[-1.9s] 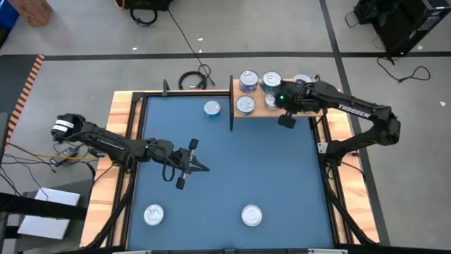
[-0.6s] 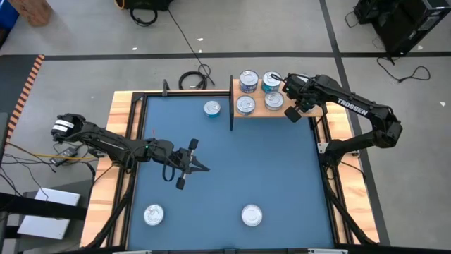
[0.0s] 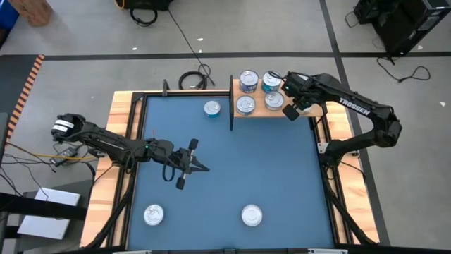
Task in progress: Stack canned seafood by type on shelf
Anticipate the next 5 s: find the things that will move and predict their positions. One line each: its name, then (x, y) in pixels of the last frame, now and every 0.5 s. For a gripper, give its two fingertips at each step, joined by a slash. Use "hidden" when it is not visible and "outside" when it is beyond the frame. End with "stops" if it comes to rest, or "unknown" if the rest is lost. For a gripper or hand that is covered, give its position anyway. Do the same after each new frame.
can with dark blue label: (154, 215) (154, 215) (154, 215) (154, 215) (154, 216) (162, 218) (167, 218) (168, 218) hidden hidden (205, 183)
robot's left gripper: (209, 171)/(209, 171) (209, 170)/(209, 170) (191, 185)/(191, 185) (169, 203)/(168, 204) (162, 204)/(161, 209) (162, 208)/(162, 208) (173, 205)/(173, 205) (170, 216)/(170, 216) (186, 201)/(186, 201) (199, 188)/(199, 188) (208, 179)/(208, 179)
robot's right gripper: (299, 103)/(299, 103) (286, 106)/(286, 106) (270, 132)/(270, 132) (261, 150)/(261, 150) (261, 155)/(262, 154) (262, 155)/(262, 155) (261, 156)/(261, 155) (262, 158)/(262, 158) stops

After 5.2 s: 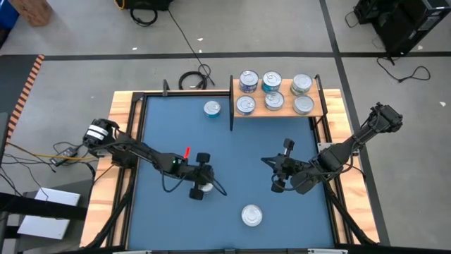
can with dark blue label: (205, 183) (210, 181) (211, 180) (213, 180) (216, 179) (215, 179) (215, 179) (215, 179) (216, 176) (221, 171) (227, 168)
robot's left gripper: (212, 179)/(212, 179) (218, 175)/(218, 175) (209, 184)/(209, 184) (217, 183)/(217, 183) (227, 177)/(227, 177) (215, 181)/(215, 181) (211, 170)/(211, 170) (214, 159)/(214, 159) stops
robot's right gripper: (262, 160)/(262, 159) (262, 160)/(262, 159) (261, 160)/(262, 159) (261, 162)/(261, 161) (260, 164)/(260, 163) (244, 180)/(244, 179) (225, 189)/(224, 184) (223, 187)/(220, 182) (223, 183)/(221, 180) (222, 181)/(222, 181) (225, 179)/(225, 179)

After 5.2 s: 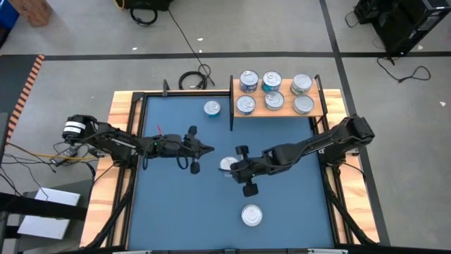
can with dark blue label: (229, 167) (238, 138) (244, 109) (245, 101) stops
robot's left gripper: (214, 150)/(214, 150) (214, 148)/(214, 148) (214, 148)/(214, 148) (214, 148)/(214, 148) (214, 148)/(214, 148) (214, 148)/(214, 148) (214, 148)/(214, 148) (214, 148)/(214, 148) (214, 148)/(214, 148) (214, 147)/(214, 147) (212, 138)/(212, 138)
robot's right gripper: (231, 174)/(231, 174) (240, 146)/(240, 146) (243, 115)/(243, 115) (245, 106)/(245, 106) (242, 108)/(242, 108) (244, 109)/(244, 109) (245, 107)/(246, 106) (243, 108)/(244, 102) (241, 119)/(241, 118) (231, 143)/(231, 143) (241, 171)/(241, 171)

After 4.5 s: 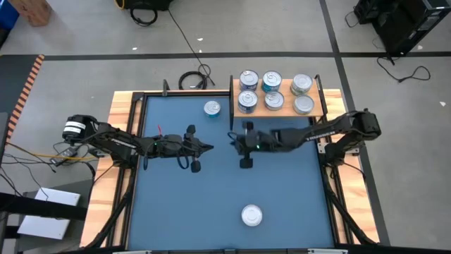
can with teal label: (212, 109) (212, 109) (212, 109) (212, 109) (212, 109) (212, 110) (212, 110) (209, 117) (203, 127) (197, 133) (199, 138)
robot's left gripper: (214, 147)/(214, 147) (212, 138)/(212, 138) (207, 121)/(207, 121) (205, 114)/(206, 114) (207, 108)/(208, 109) (208, 102)/(208, 102) (211, 103)/(211, 103) (208, 114)/(208, 114) (201, 122)/(201, 122) (196, 127)/(196, 127) (197, 133)/(197, 133)
robot's right gripper: (231, 143)/(231, 143) (241, 171)/(241, 171) (244, 179)/(244, 179) (240, 172)/(240, 172) (248, 167)/(248, 167) (248, 167)/(248, 167) (248, 166)/(248, 166) (248, 166)/(248, 166) (249, 171)/(249, 170) (249, 140)/(249, 140) (250, 119)/(250, 119)

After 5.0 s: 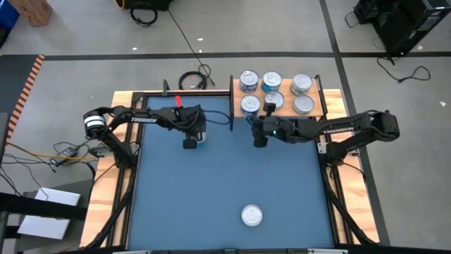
can with teal label: (199, 138) (204, 144) (209, 160) (211, 167) (212, 167) (219, 167) (223, 168) stops
robot's left gripper: (197, 133)/(197, 133) (202, 139)/(202, 139) (209, 153)/(209, 153) (215, 167)/(215, 167) (196, 162)/(196, 162) (209, 166)/(209, 166) (217, 172)/(217, 172) (218, 171)/(218, 171) (224, 163)/(224, 163) (216, 161)/(216, 161) (216, 159)/(216, 159)
robot's right gripper: (250, 119)/(250, 119) (251, 114)/(251, 114) (246, 133)/(247, 133) (246, 154)/(246, 154) (247, 155)/(247, 155) (248, 156)/(248, 156) (243, 171)/(243, 171) (236, 177)/(236, 176) (234, 175)/(234, 175) (233, 179)/(233, 178) (229, 179)/(229, 179)

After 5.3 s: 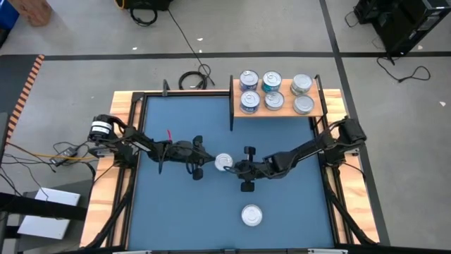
can with teal label: (223, 162) (222, 163) (221, 163) (222, 164) (222, 166) (229, 162) (237, 157) (247, 146) (265, 114) (270, 98) (273, 94)
robot's right gripper: (234, 168)/(234, 168) (231, 173)/(231, 167) (226, 175)/(225, 169) (228, 170)/(226, 166) (227, 170)/(227, 170) (221, 184)/(221, 184) (227, 185)/(227, 185) (251, 151)/(251, 151) (270, 119)/(270, 119) (271, 105)/(271, 105) (273, 102)/(273, 102)

